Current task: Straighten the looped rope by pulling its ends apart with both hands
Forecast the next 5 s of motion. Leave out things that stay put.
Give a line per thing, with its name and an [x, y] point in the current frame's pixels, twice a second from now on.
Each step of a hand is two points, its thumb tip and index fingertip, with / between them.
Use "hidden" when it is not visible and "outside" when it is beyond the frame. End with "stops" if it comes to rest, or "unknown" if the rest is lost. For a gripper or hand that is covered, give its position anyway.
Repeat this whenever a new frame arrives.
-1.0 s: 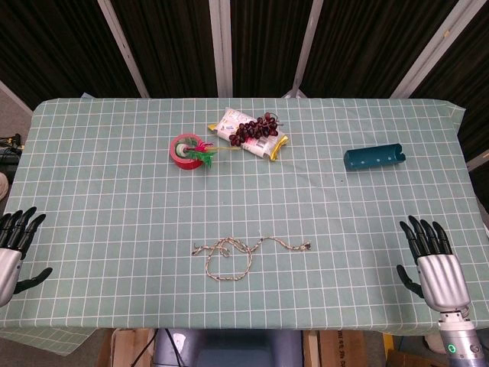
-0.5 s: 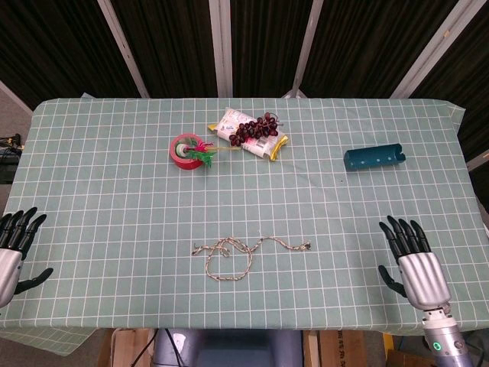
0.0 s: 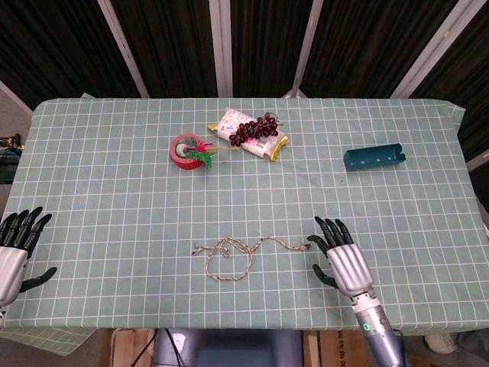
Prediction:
left robot hand: [56, 268]/[51, 215] [57, 268]/[52, 213] [57, 267]/[53, 213] [57, 267]/[52, 213] [65, 265]/[61, 214] [102, 256]/[107, 218] [153, 250]/[161, 223] [186, 252]/[191, 234] [198, 252]/[202, 241] [203, 250]/[206, 243] [205, 249]/[208, 245]
right robot hand: [314, 265]/[308, 239] [288, 255]/[286, 242] [289, 251]/[289, 243] [291, 250]/[291, 246] [291, 252]/[292, 248] [289, 254]/[290, 250] [292, 252]/[293, 248] [297, 248]/[298, 245] [299, 246]/[300, 243] [301, 245]/[302, 241] [303, 244]/[304, 240]

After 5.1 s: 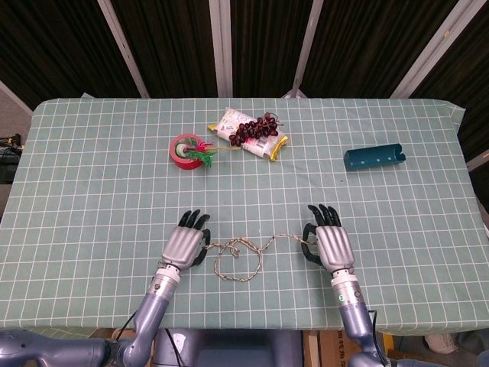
braided beige rope: [254, 251] [254, 251] [253, 245] [241, 239] [234, 231] [234, 235] [240, 236] [248, 238] [253, 239] [262, 242] [273, 247]
left robot hand: [206, 249]/[208, 245] [203, 248]/[205, 244] [186, 236]/[187, 231] [138, 222]/[140, 217] [94, 225]/[96, 220] [76, 234]/[78, 230] [81, 238]/[83, 234] [95, 243]/[97, 239] [101, 244]/[103, 240] [103, 248]/[106, 235] [99, 255]/[101, 223]
right robot hand: [303, 244]/[305, 240] [304, 244]/[305, 240] [310, 240]/[312, 236] [332, 233]/[334, 229] [358, 229]/[359, 226] [374, 230]/[376, 226] [384, 234]/[385, 230] [389, 236]/[391, 232] [393, 236]/[395, 232] [395, 238]/[398, 224] [394, 242]/[400, 207]

